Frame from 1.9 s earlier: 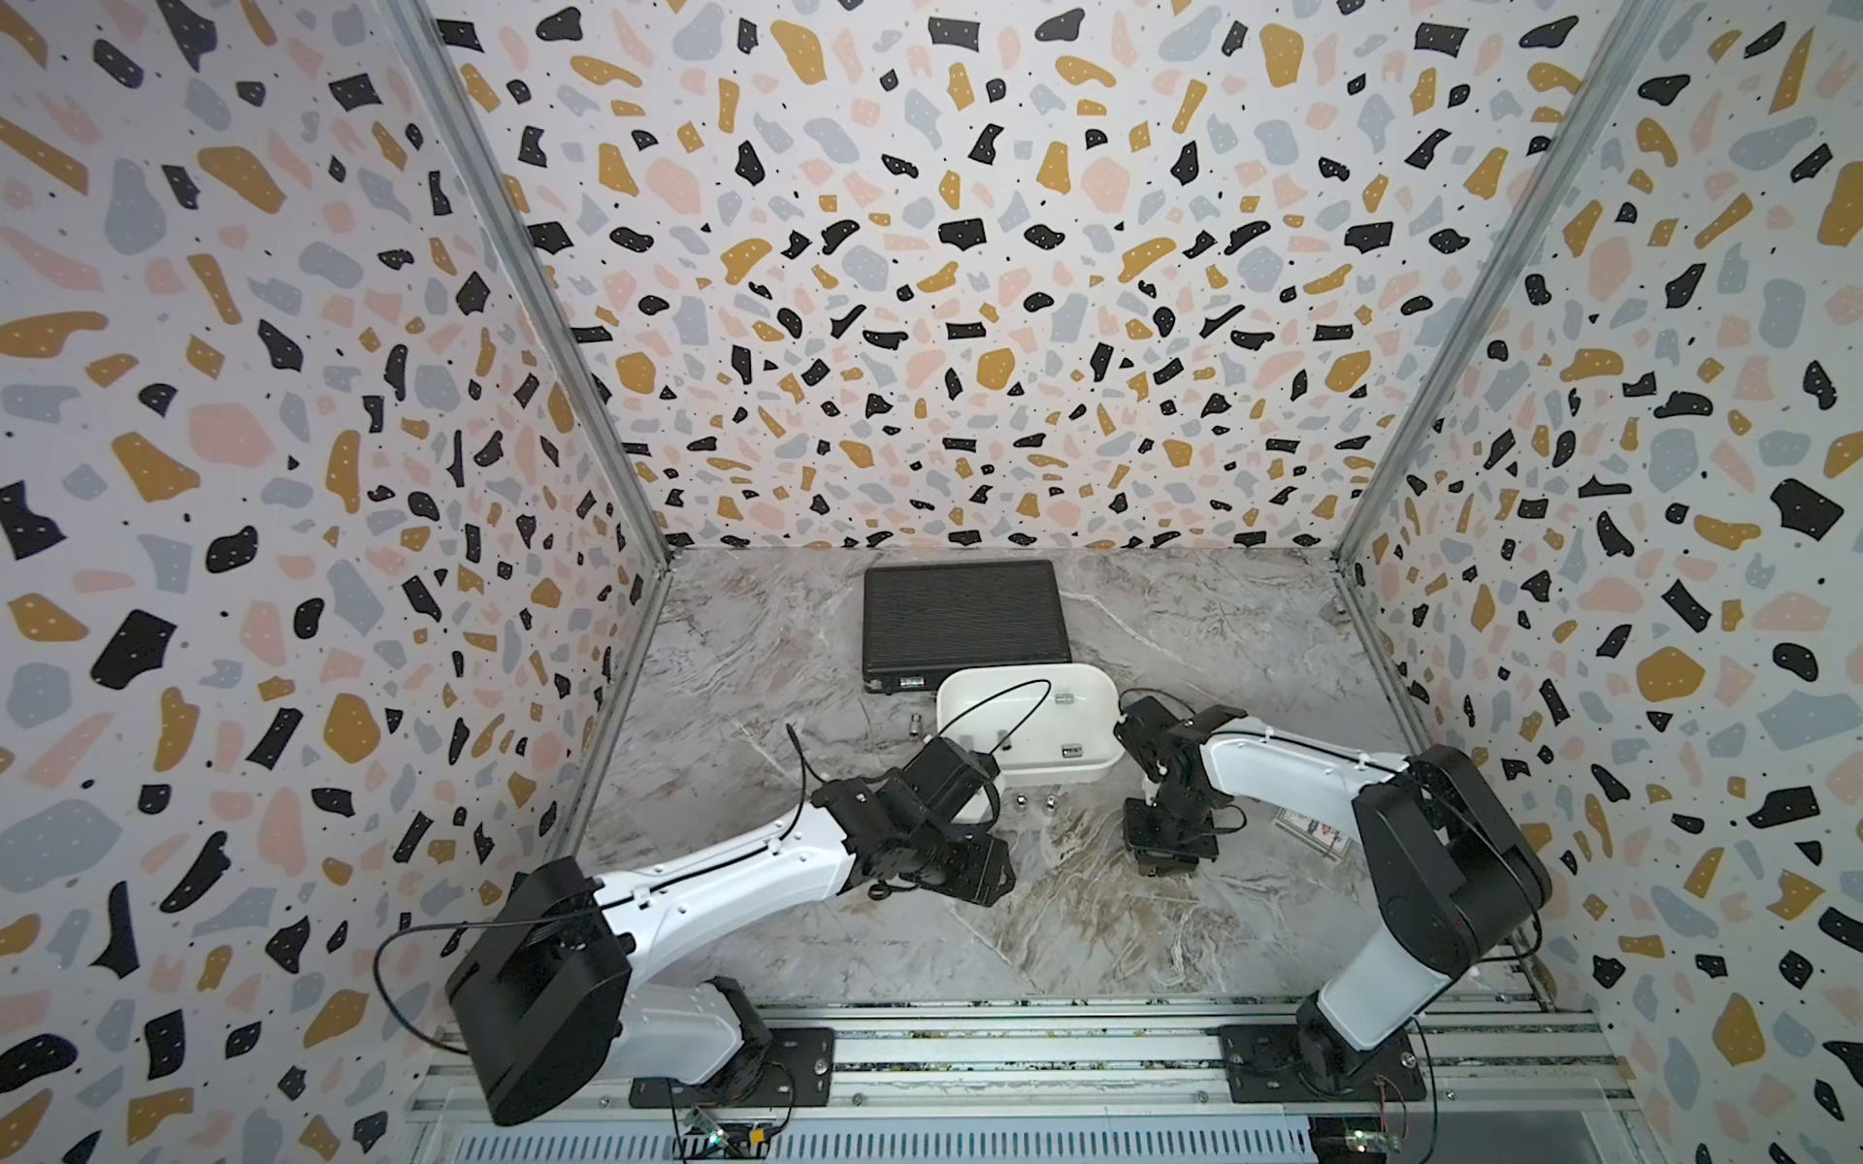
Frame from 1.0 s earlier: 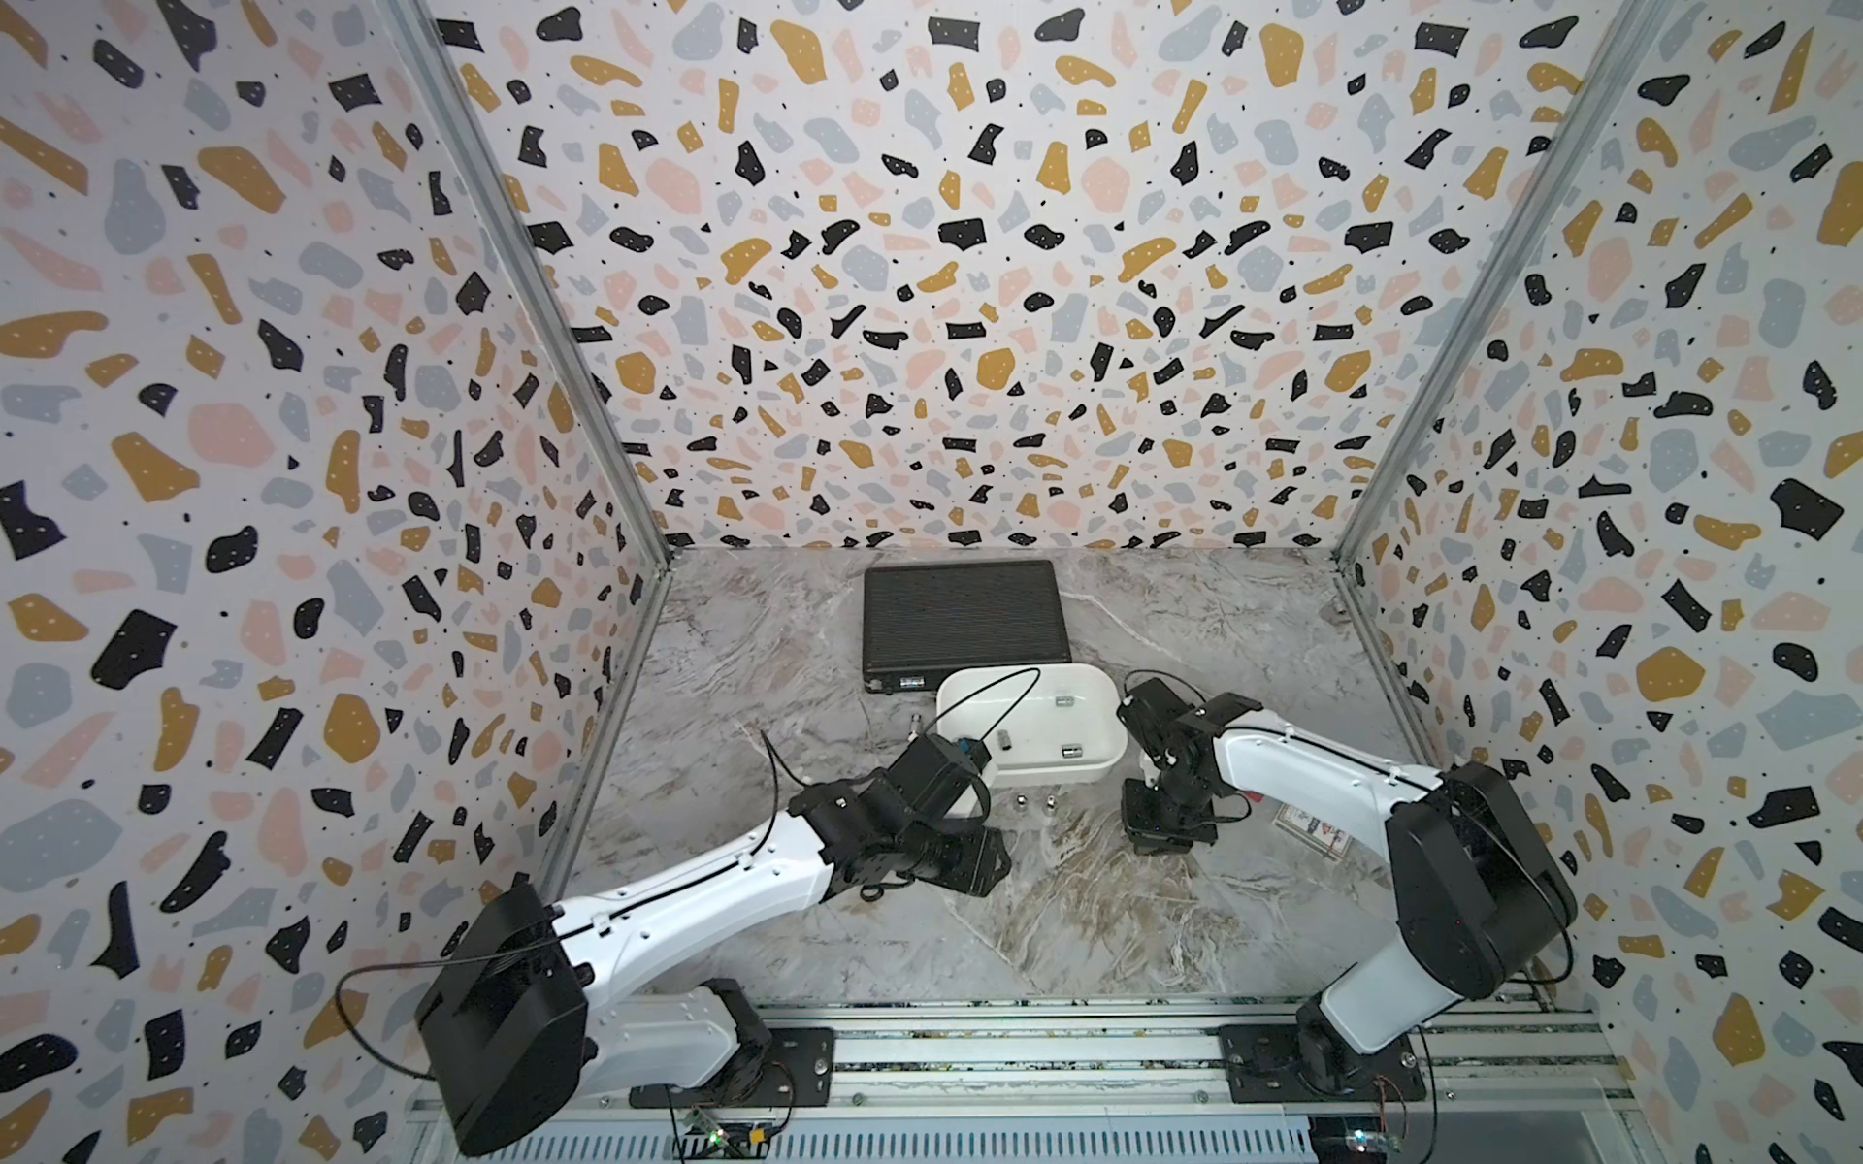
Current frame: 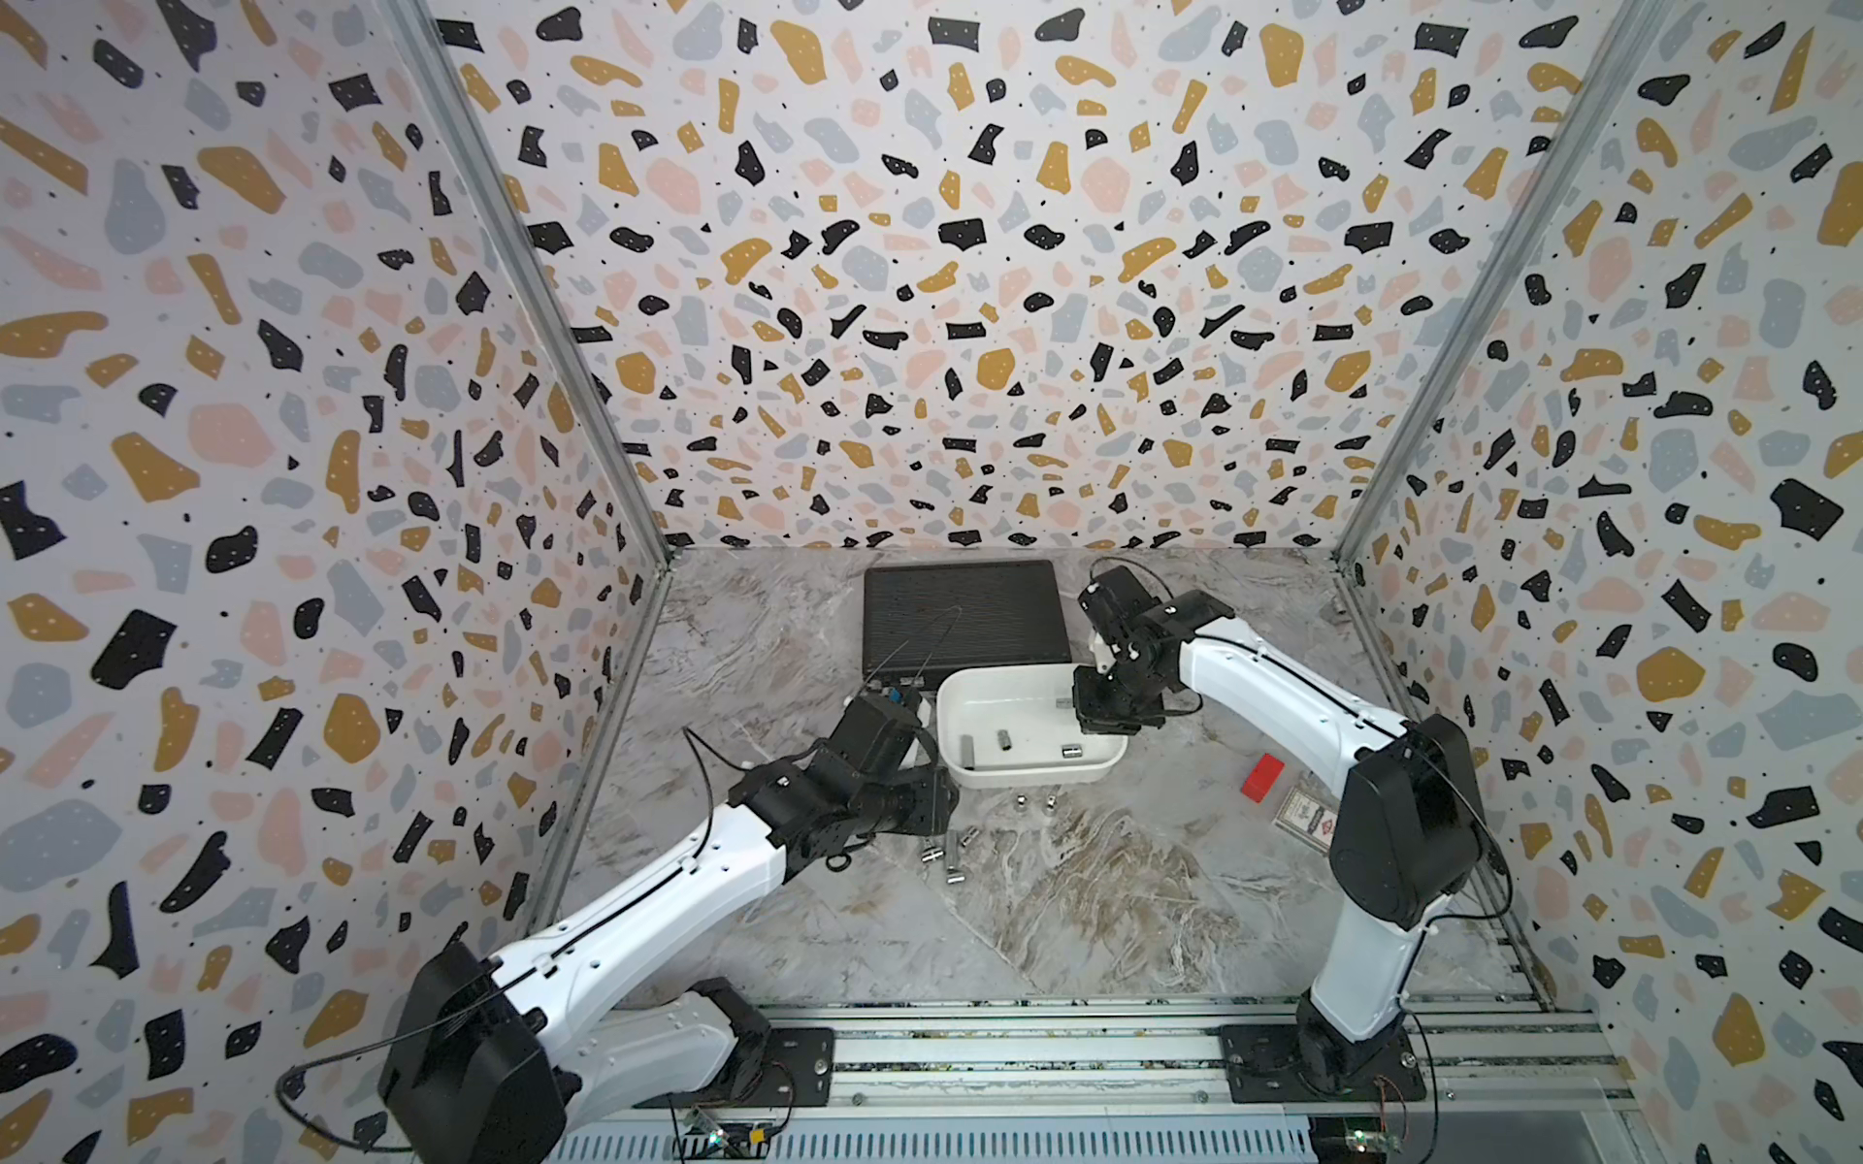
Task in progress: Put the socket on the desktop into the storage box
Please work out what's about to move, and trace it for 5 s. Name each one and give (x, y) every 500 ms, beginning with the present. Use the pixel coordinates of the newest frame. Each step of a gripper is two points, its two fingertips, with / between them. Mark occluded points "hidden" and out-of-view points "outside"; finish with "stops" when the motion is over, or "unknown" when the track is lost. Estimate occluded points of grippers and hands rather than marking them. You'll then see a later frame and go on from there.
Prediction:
small metal socket: hidden hidden hidden (1025, 719) (1001, 716) (980, 718) stops
left gripper: (940, 829)/(958, 800) (923, 797)/(937, 768) (920, 795)/(932, 768) (918, 794)/(929, 768) (912, 797)/(924, 771) (898, 805)/(907, 781) (874, 810)/(887, 790) (846, 816)/(871, 797) (818, 821)/(854, 803) stops
right gripper: (1092, 730)/(1112, 733) (1054, 701)/(1074, 704) (1039, 706)/(1060, 709) (1032, 707)/(1059, 710) (1033, 705)/(1062, 710) (1041, 718)/(1064, 731) (1039, 750)/(1063, 771) (1021, 776)/(1051, 799) (1003, 802)/(1038, 827) stops

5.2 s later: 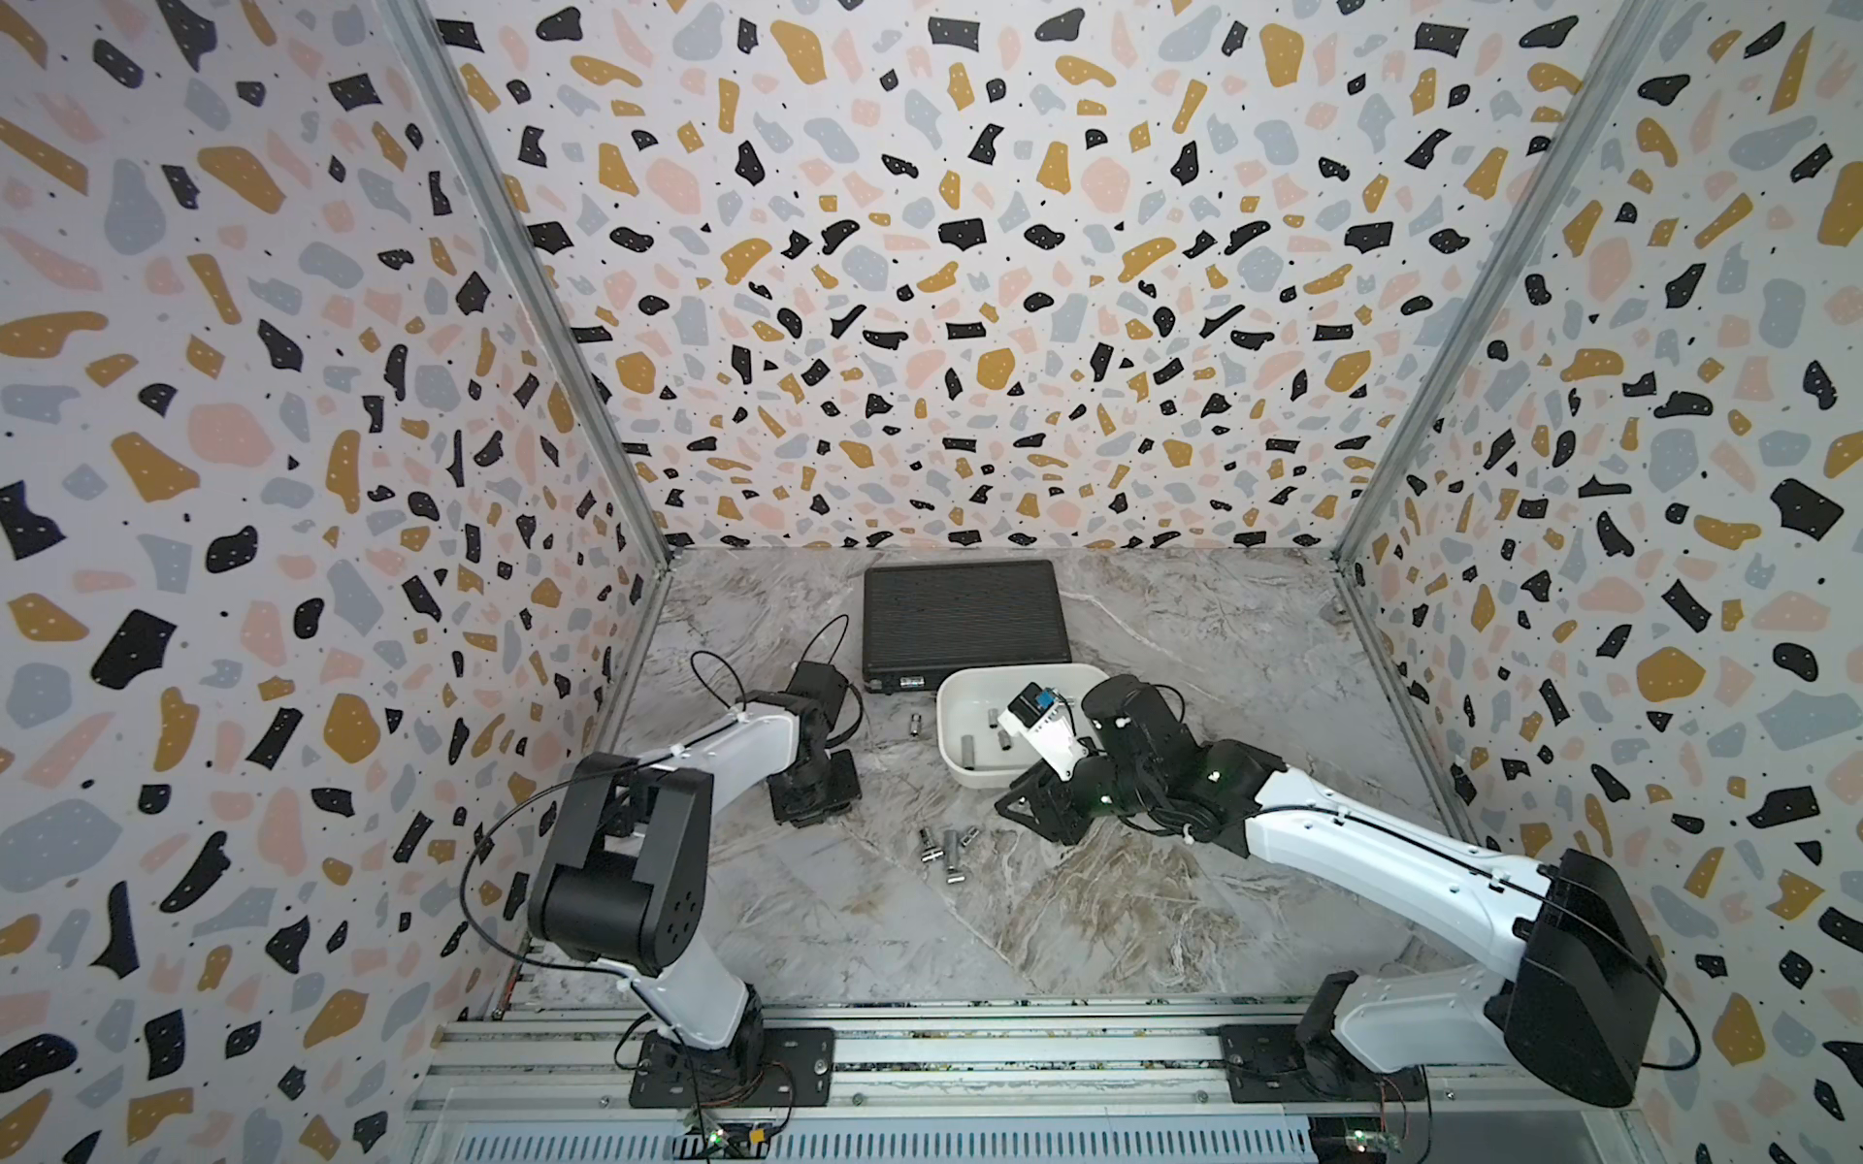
left gripper: (812, 821)/(841, 812) (815, 818)/(838, 810) (833, 785)/(856, 776) (891, 744)/(912, 738) (959, 719)/(977, 716) (987, 720)/(1004, 717) (985, 723)/(1005, 720) (978, 719)/(1007, 716) (955, 739)/(987, 730) (911, 759)/(937, 747) (891, 757)/(914, 742)
right gripper: (996, 809)/(1033, 835) (997, 808)/(1035, 834) (1023, 776)/(1057, 808) (1065, 747)/(1095, 785) (1101, 737)/(1127, 778) (1110, 739)/(1136, 780) (1111, 739)/(1138, 780) (1109, 739)/(1135, 780) (1097, 751)/(1124, 786) (1077, 754)/(1106, 786) (1054, 745)/(1083, 774)

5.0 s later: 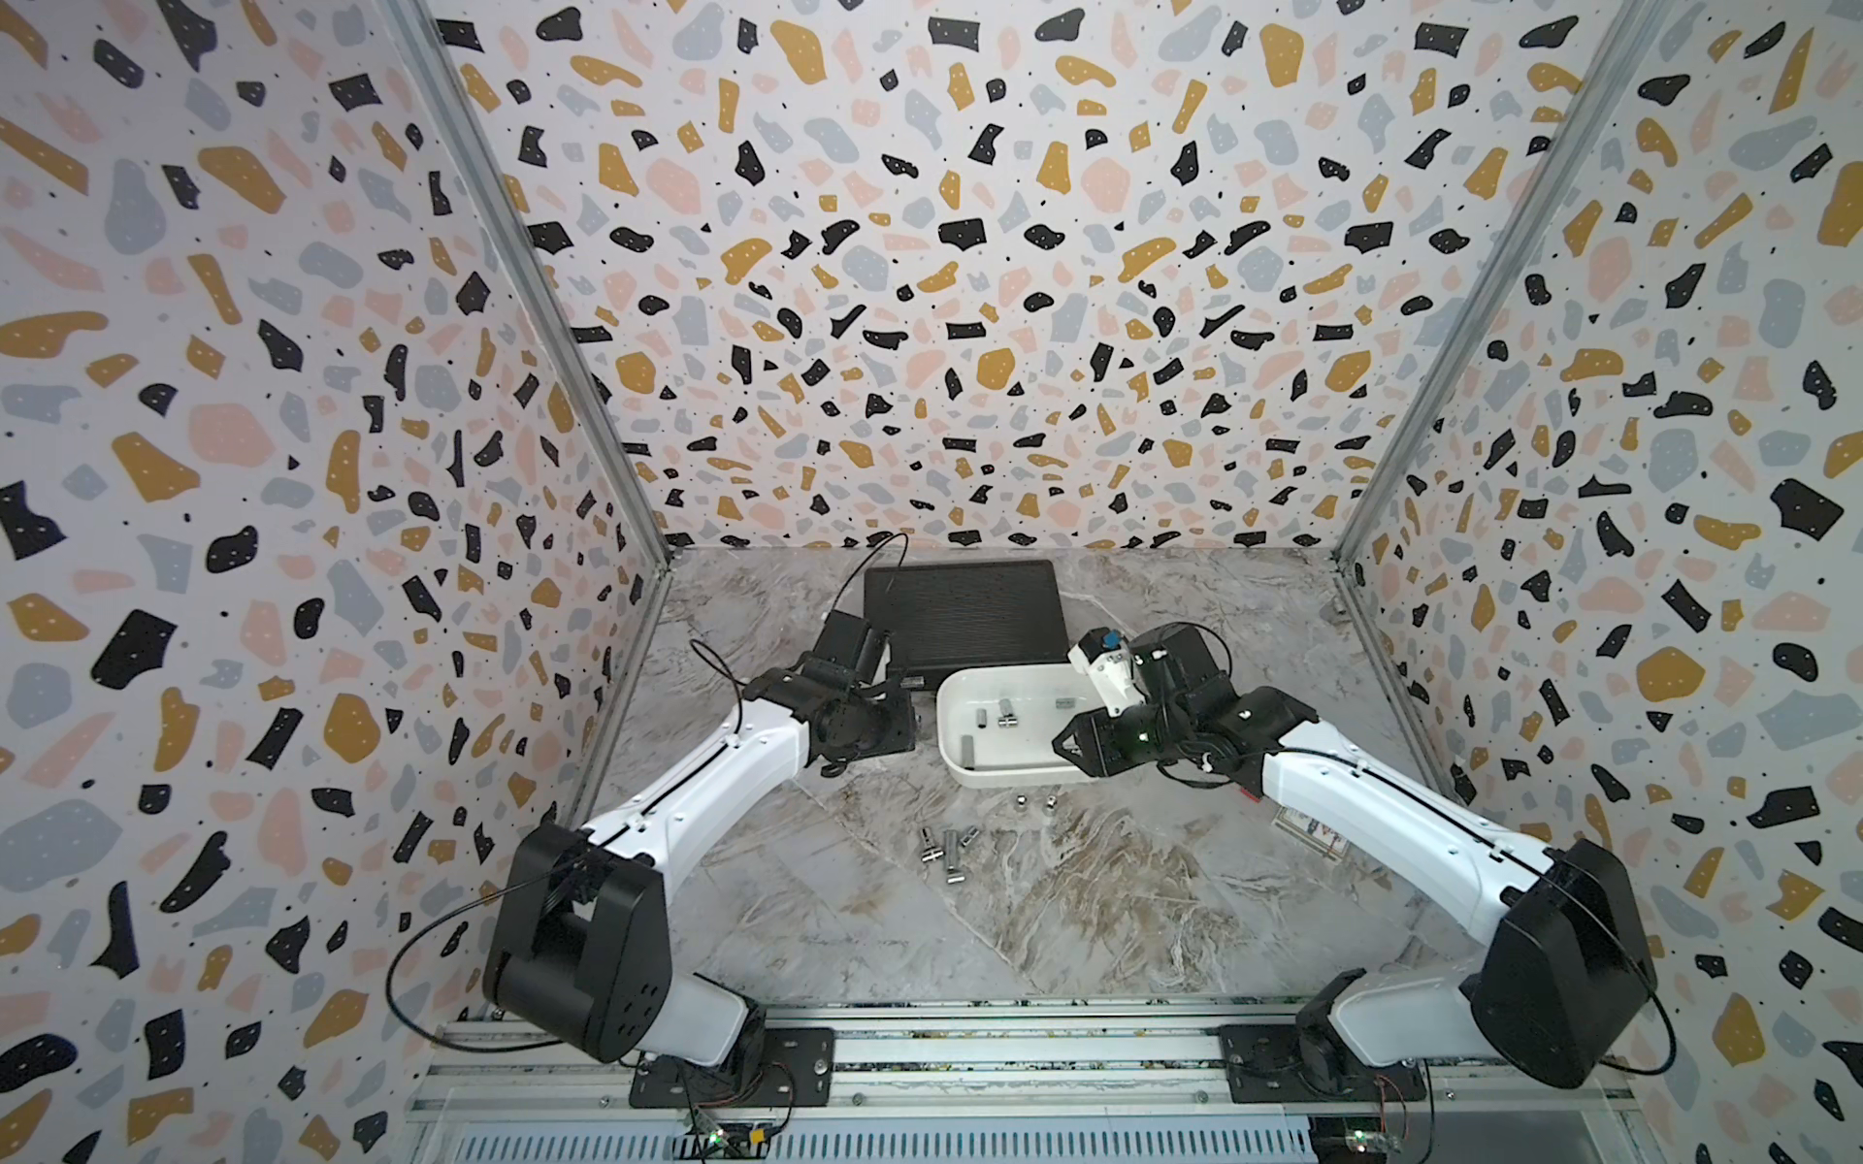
left gripper: (891, 757)/(914, 742) (877, 751)/(904, 736) (876, 744)/(905, 730) (883, 734)/(912, 722) (890, 730)/(918, 719) (897, 729)/(923, 718) (905, 729)/(929, 719) (907, 730)/(927, 725) (903, 730)/(923, 725) (902, 719)/(922, 713) (920, 717)/(941, 711)
right gripper: (1054, 745)/(1083, 774) (1026, 732)/(1055, 760) (1010, 722)/(1039, 748) (1002, 719)/(1031, 745) (995, 720)/(1024, 745) (989, 722)/(1019, 745) (987, 722)/(1019, 745) (988, 722)/(1020, 745) (989, 722)/(1021, 745) (1004, 730)/(1036, 755) (1026, 733)/(1056, 760)

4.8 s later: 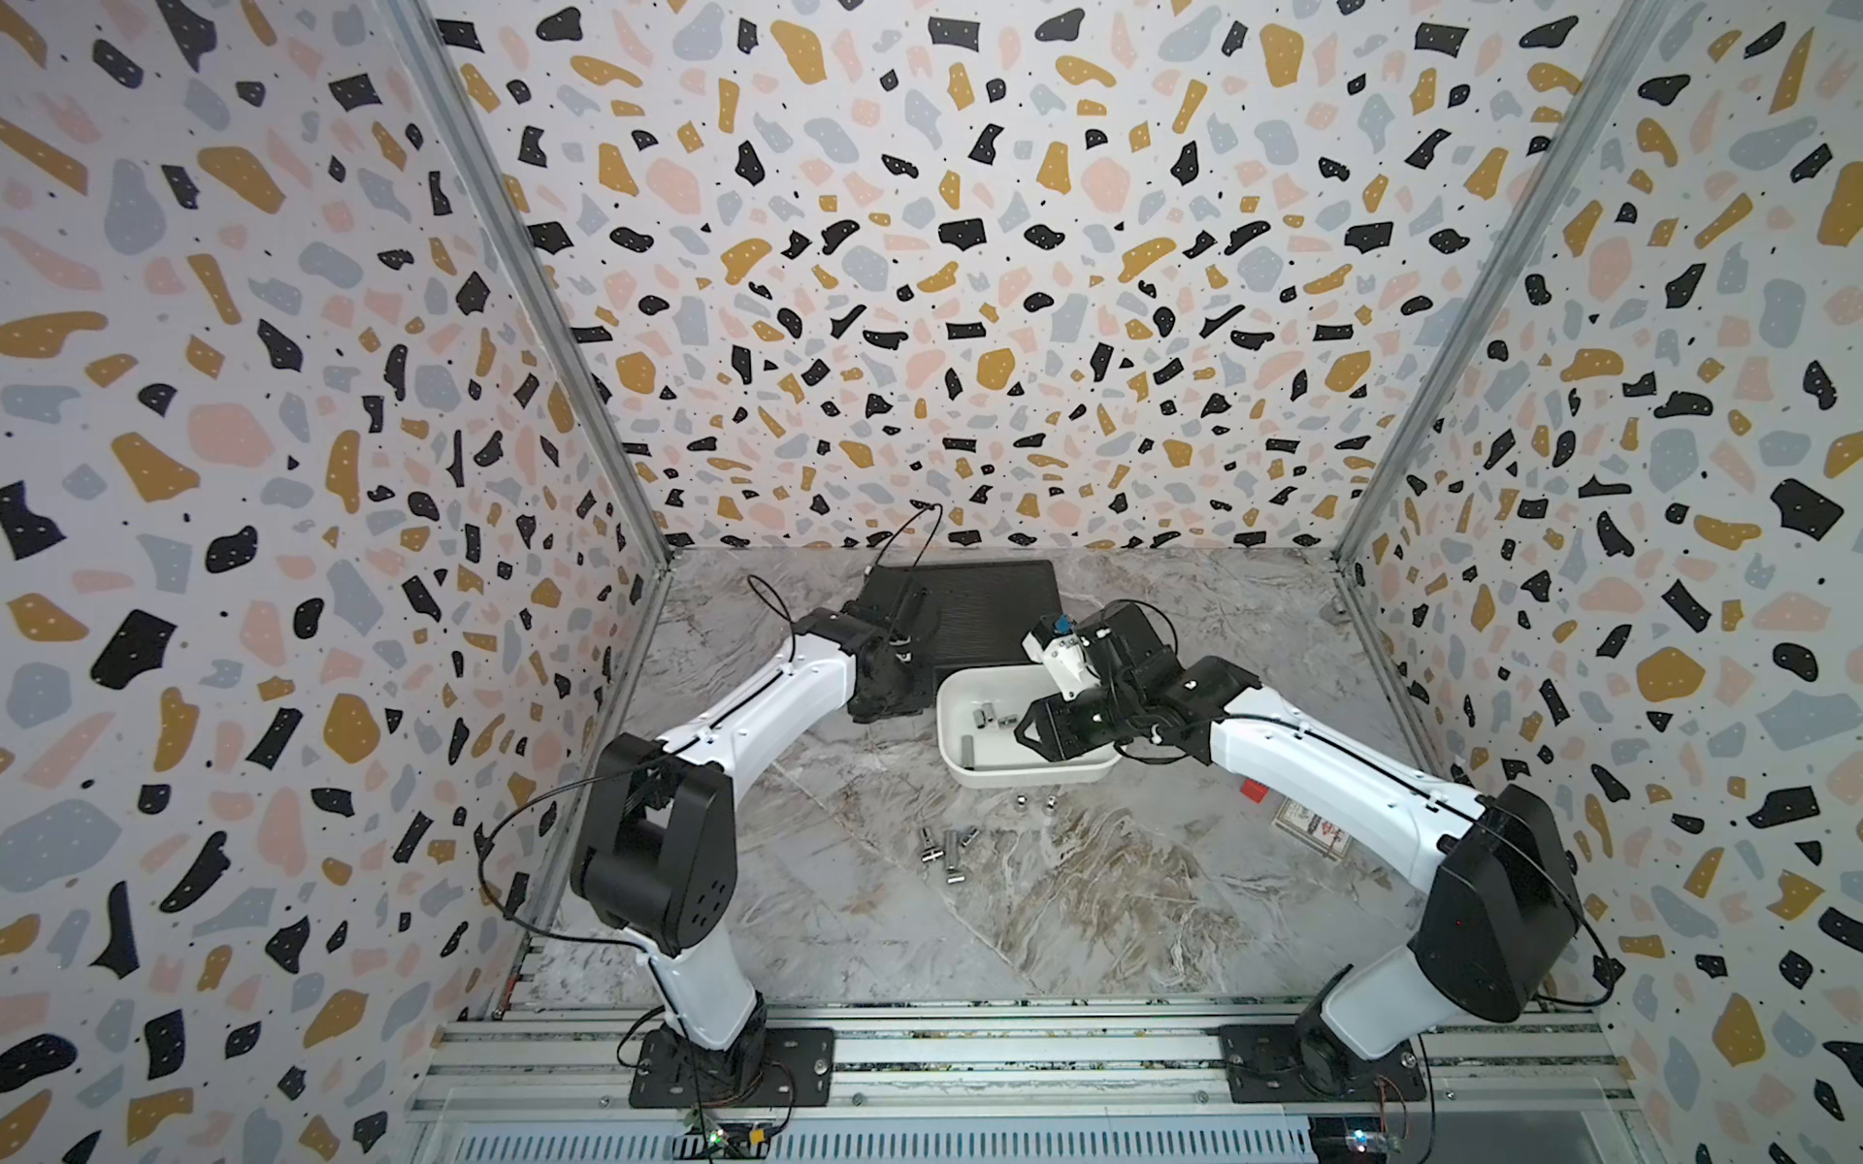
left gripper: (905, 716)/(926, 710) (943, 719)/(964, 713) (958, 737)/(978, 732) (964, 750)/(987, 744) (964, 747)/(991, 739) (968, 723)/(995, 712) (957, 774)/(975, 750) (919, 853)/(940, 820) (914, 883)/(936, 847) (914, 905)/(937, 867) (913, 906)/(936, 869)
right gripper: (1016, 733)/(1048, 760) (1042, 733)/(1068, 760) (1055, 731)/(1079, 760) (1059, 730)/(1083, 760) (1061, 736)/(1085, 763) (1067, 749)/(1090, 775) (1081, 763)/(1102, 790) (1078, 785)/(1098, 812) (1066, 795)/(1085, 819) (1054, 803)/(1071, 824) (1046, 803)/(1065, 820)

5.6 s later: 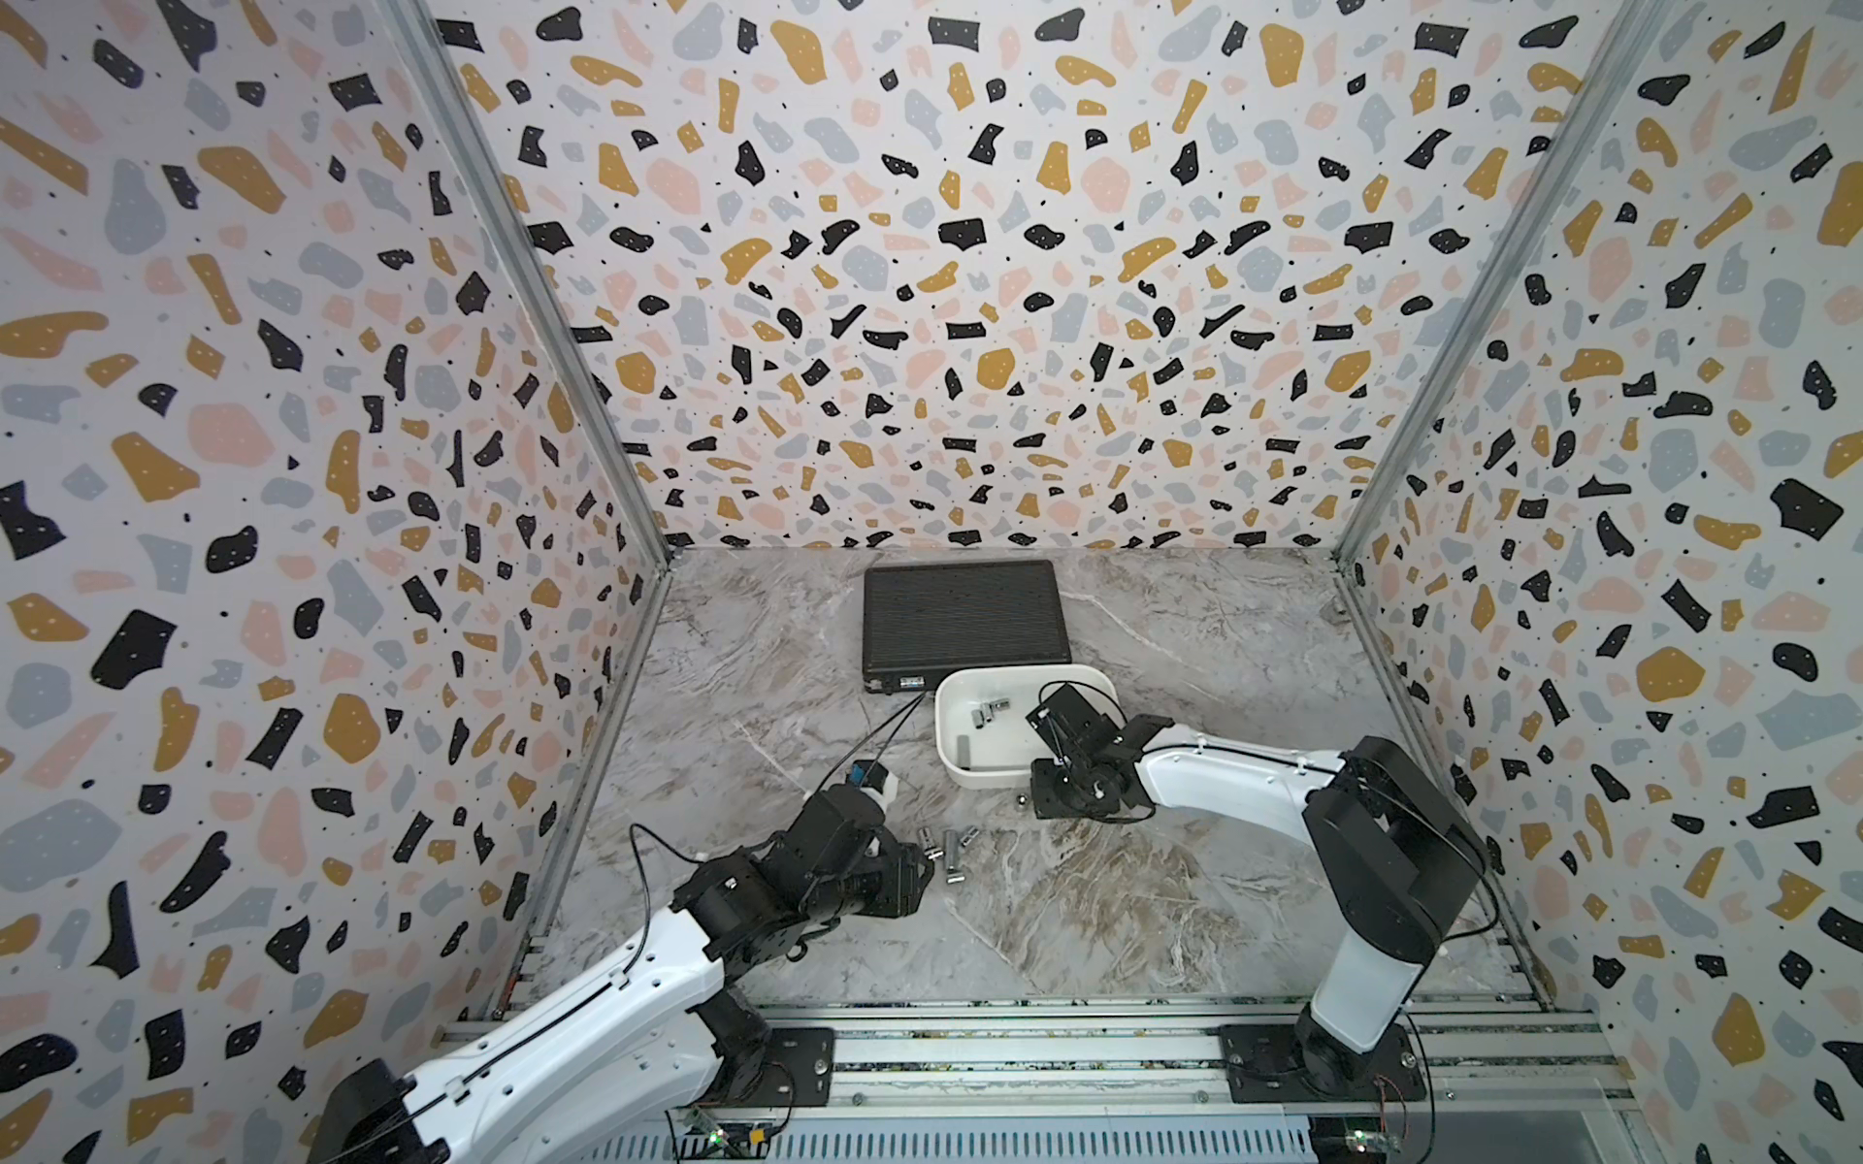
left gripper: (911, 908)/(934, 870) (911, 908)/(934, 870) (913, 908)/(934, 870) (921, 906)/(941, 868) (945, 874)/(964, 837) (972, 835)/(990, 800) (970, 825)/(988, 790) (966, 822)/(983, 787) (960, 824)/(976, 789) (954, 826)/(969, 791) (943, 831)/(961, 794)
right gripper: (1036, 803)/(1057, 815) (1036, 808)/(1054, 817) (1036, 809)/(1054, 818) (1043, 800)/(1061, 808) (1054, 768)/(1072, 776) (1065, 730)/(1083, 739) (1047, 716)/(1064, 725) (1040, 708)/(1059, 718) (1042, 705)/(1063, 716) (1044, 702)/(1067, 714) (1051, 720)/(1071, 736)

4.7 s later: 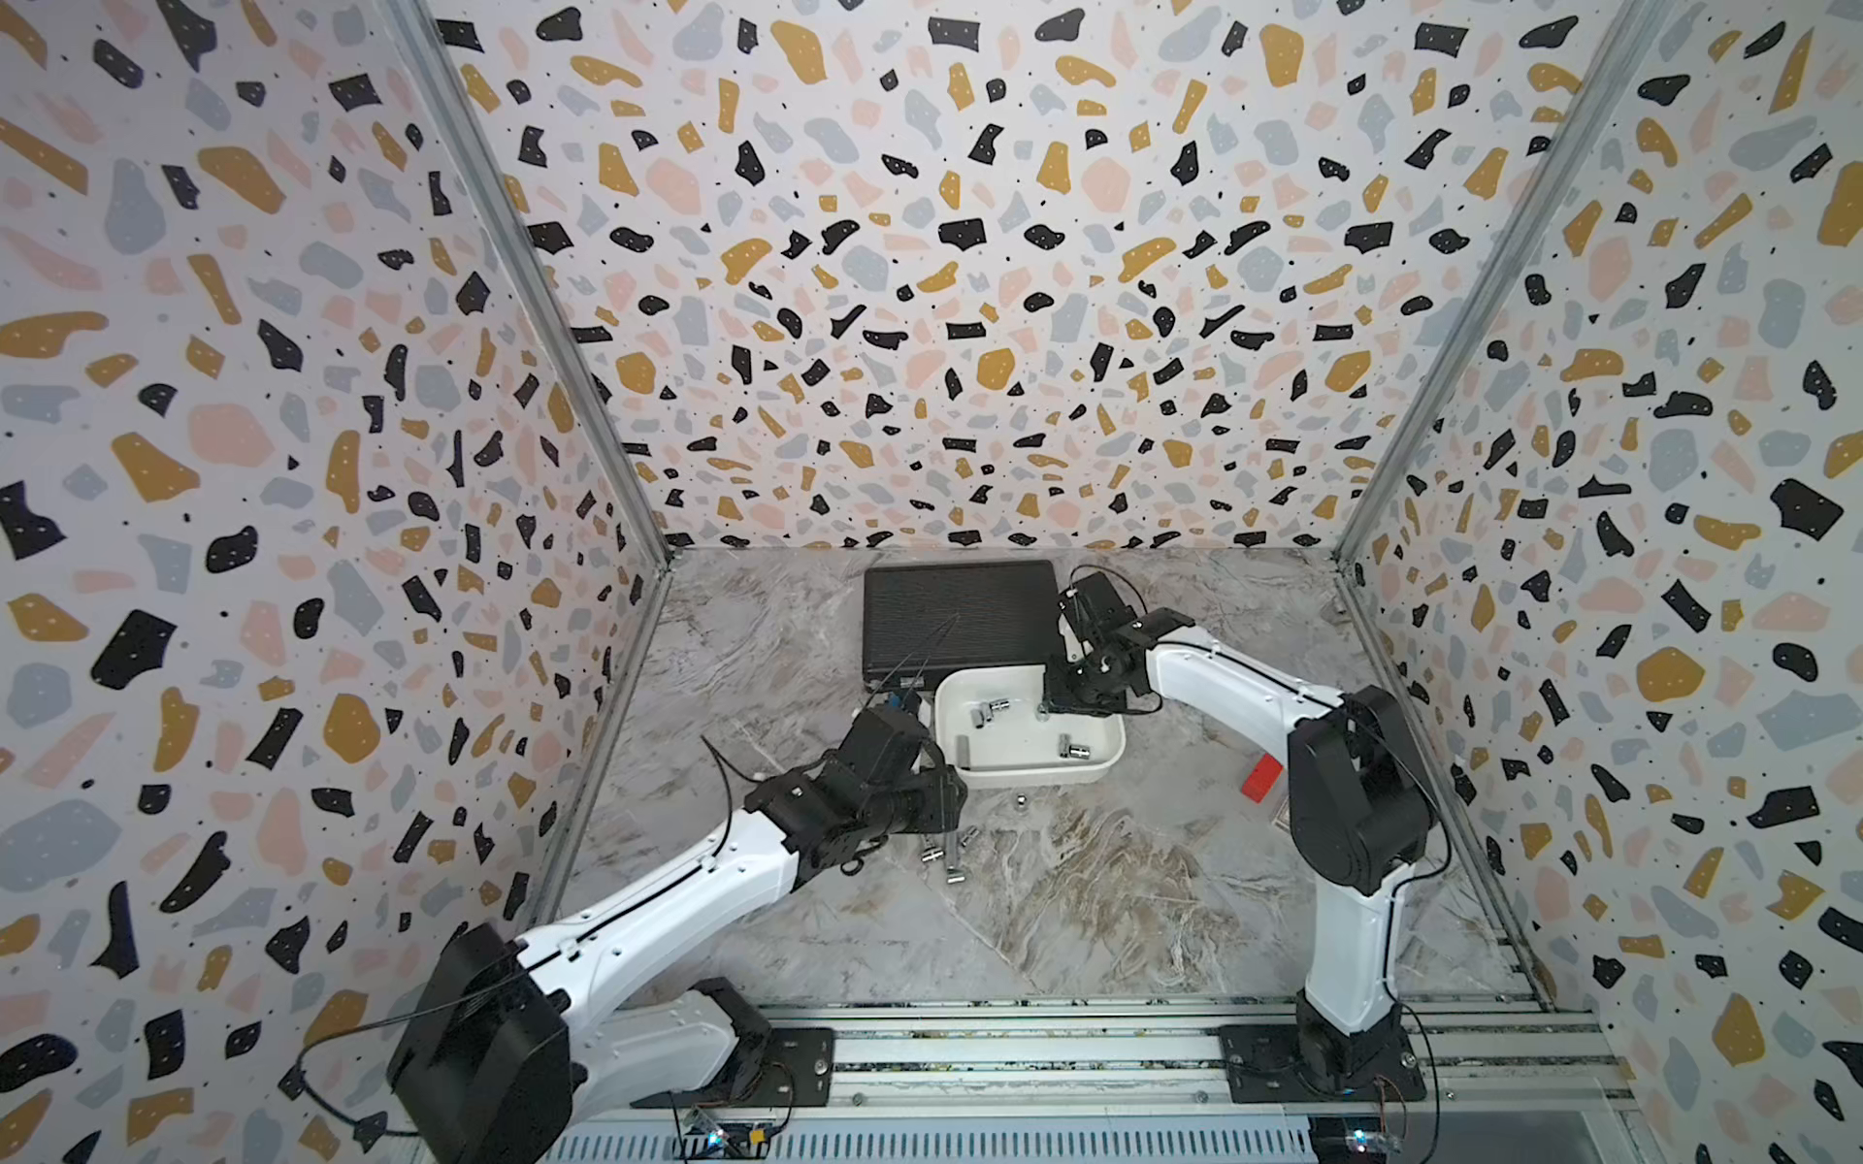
left gripper: (952, 826)/(967, 792) (937, 834)/(957, 796) (927, 861)/(950, 821) (921, 879)/(947, 838) stops
right gripper: (1045, 701)/(1068, 713) (1055, 733)/(1073, 752) (1057, 774)/(1074, 801) (1045, 801)/(1062, 835) (1030, 810)/(1048, 845) (1018, 810)/(1033, 843) (1010, 808)/(1025, 838) stops

